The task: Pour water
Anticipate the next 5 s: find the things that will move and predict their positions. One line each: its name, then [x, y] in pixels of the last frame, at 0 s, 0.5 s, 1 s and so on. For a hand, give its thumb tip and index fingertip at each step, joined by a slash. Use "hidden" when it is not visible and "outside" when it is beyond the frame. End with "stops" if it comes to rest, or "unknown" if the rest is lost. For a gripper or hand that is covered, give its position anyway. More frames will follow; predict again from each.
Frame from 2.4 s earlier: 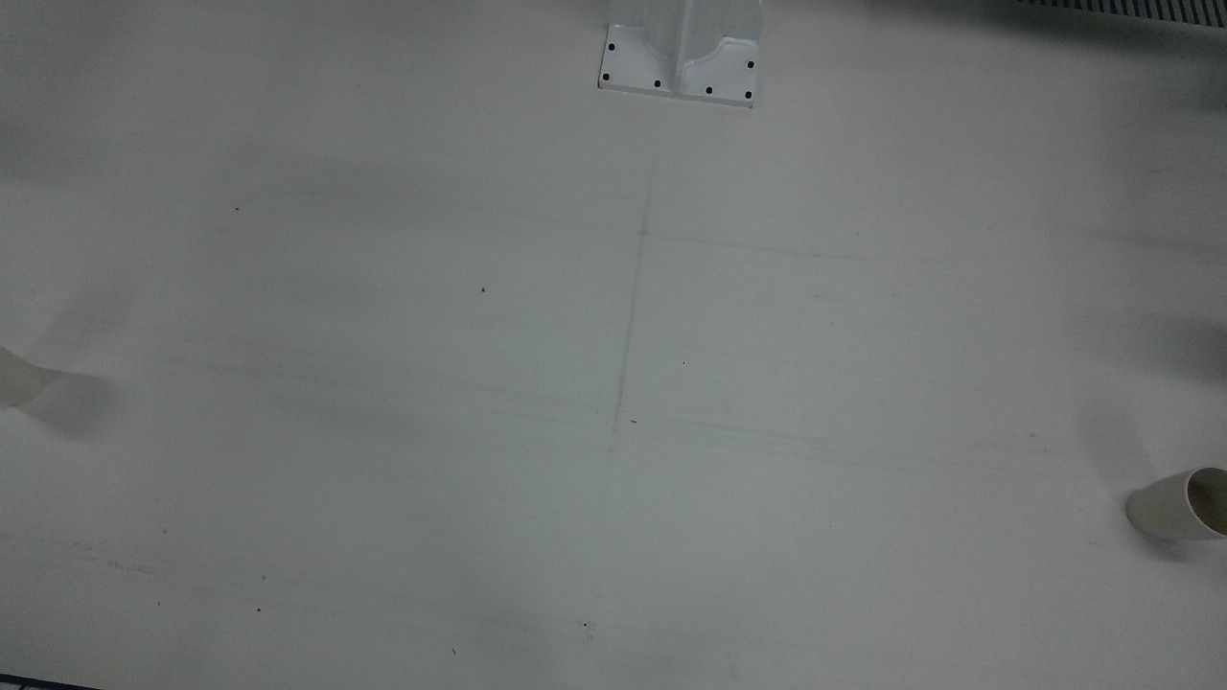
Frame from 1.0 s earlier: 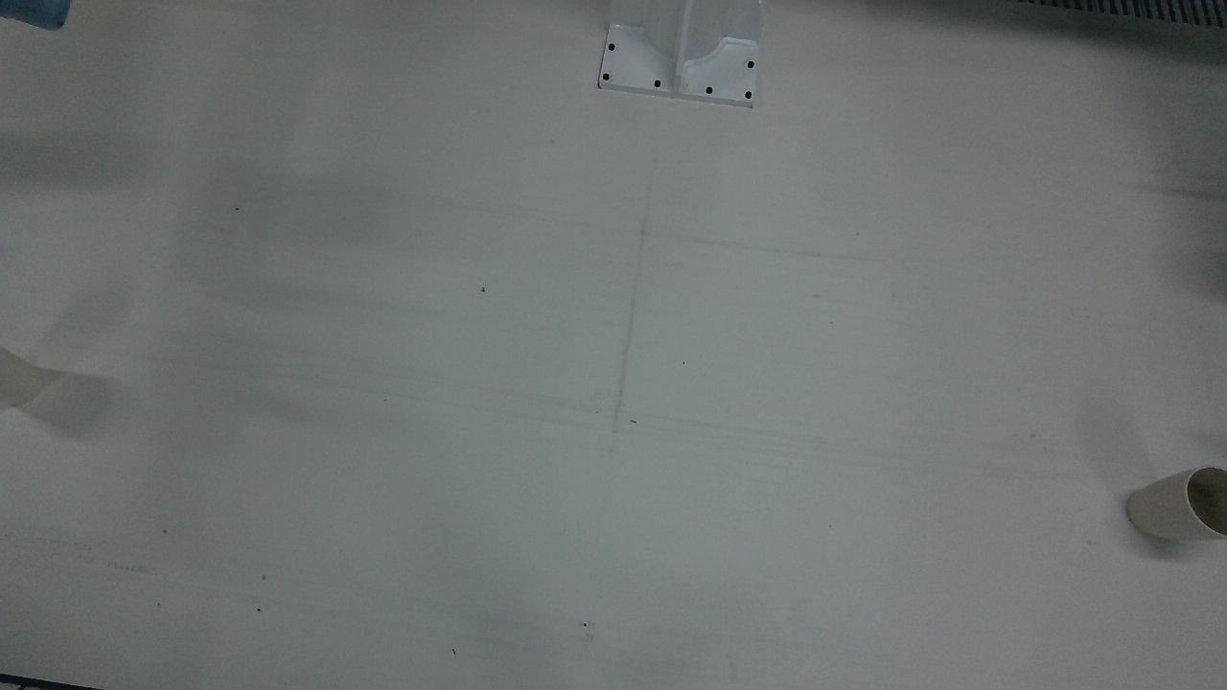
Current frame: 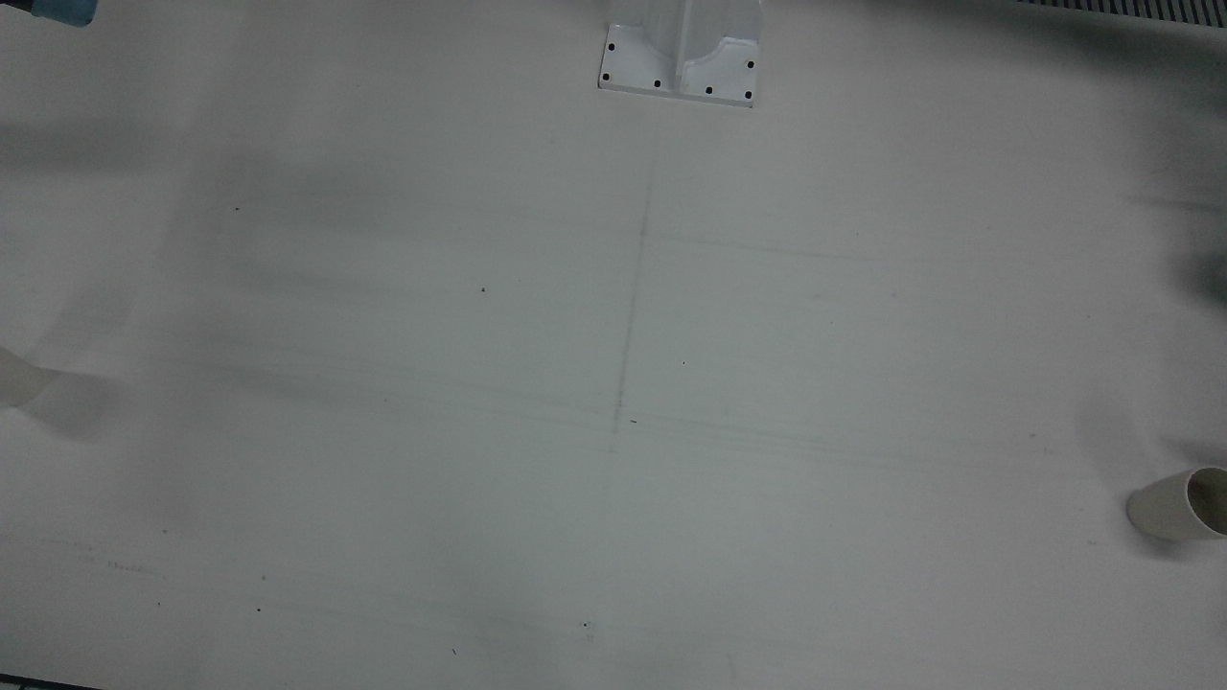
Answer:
beige cup: [1185, 504] [1185, 504] [1184, 503] [1182, 500] [1180, 497] [1174, 489] [1168, 480] [1170, 475] [1182, 476] [1205, 484] [1219, 489]
right robot hand: outside [1185, 422]/[1225, 527] [1173, 429]/[1212, 527] [1153, 442]/[1192, 526] [1135, 451]/[1174, 525] [1123, 442]/[1167, 520] [1111, 433]/[1159, 515] [1111, 424]/[1163, 512] [1123, 419]/[1179, 512] [1148, 422]/[1209, 518] [1165, 423]/[1225, 522]

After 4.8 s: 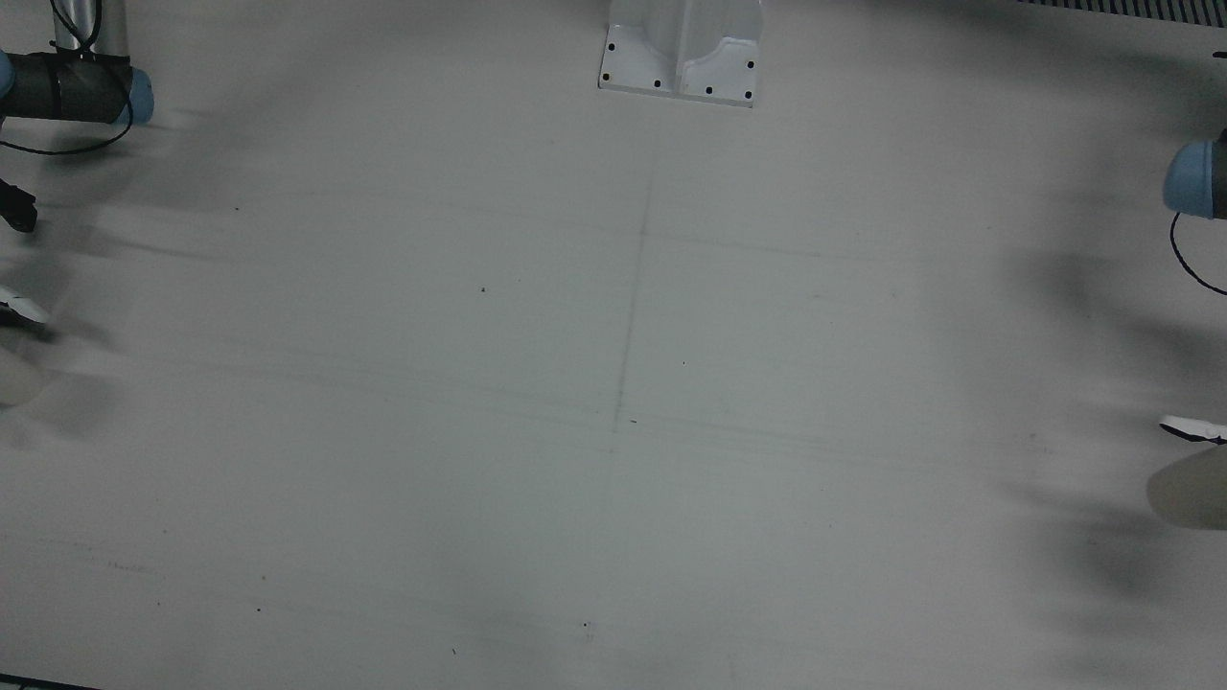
beige cup: [1217, 489] [1221, 489] [1225, 489] [1076, 449] [919, 406] [763, 364] [715, 361] [667, 357] [688, 365] [889, 402] [1091, 439]
white paper cup: [6, 376] hidden hidden hidden hidden hidden hidden hidden [451, 282] hidden hidden
left robot hand: [50, 324]/[0, 404] [33, 323]/[0, 399] [16, 322]/[0, 393] outside outside outside outside outside [426, 247]/[445, 333] outside outside
right robot hand: [1162, 424]/[1225, 521] [1168, 423]/[1225, 522] [1175, 422]/[1225, 523] [1038, 386]/[1063, 480] [895, 349]/[894, 434] [752, 312]/[725, 389] [713, 312]/[676, 385] [674, 312]/[628, 381] [694, 319]/[650, 389] [872, 345]/[863, 430] [1049, 370]/[1075, 472]

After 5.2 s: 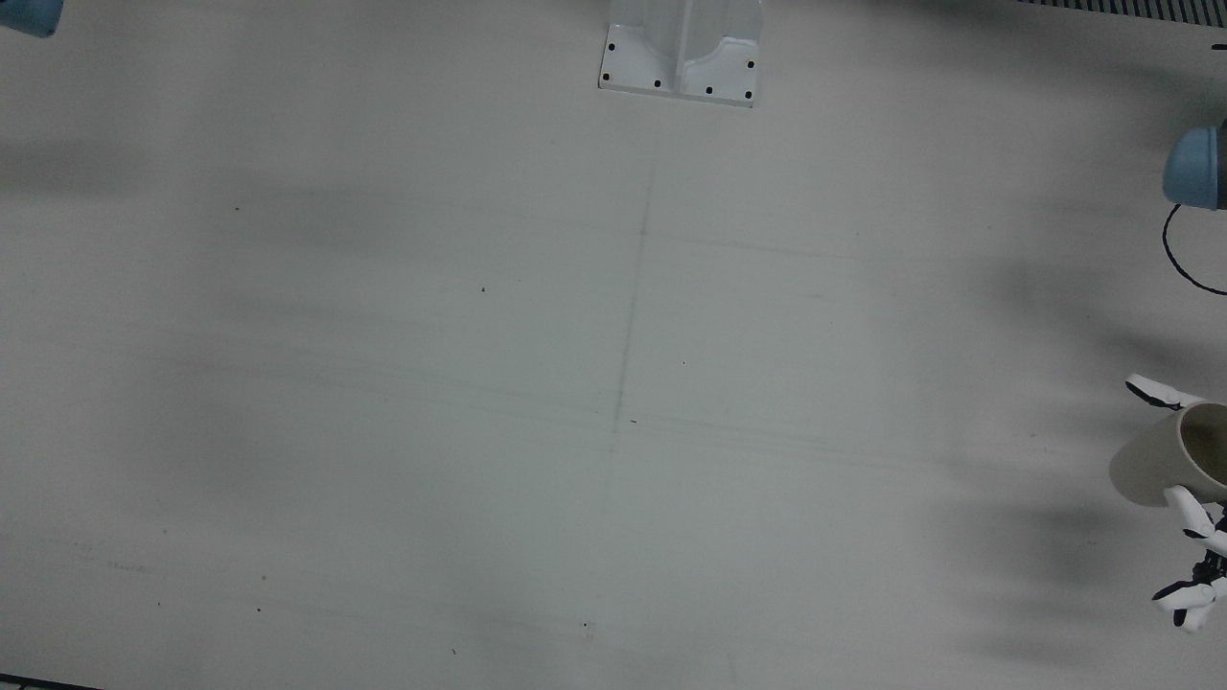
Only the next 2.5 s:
beige cup: [1183, 456] [1220, 451] [1209, 452] [1191, 454] [1129, 455] [1058, 456]
right robot hand: [1129, 381]/[1171, 491] [1193, 371]/[1219, 486] [1178, 378]/[1205, 483] [1150, 387]/[1183, 482] [1108, 398]/[1142, 485] [1068, 408]/[1100, 491]

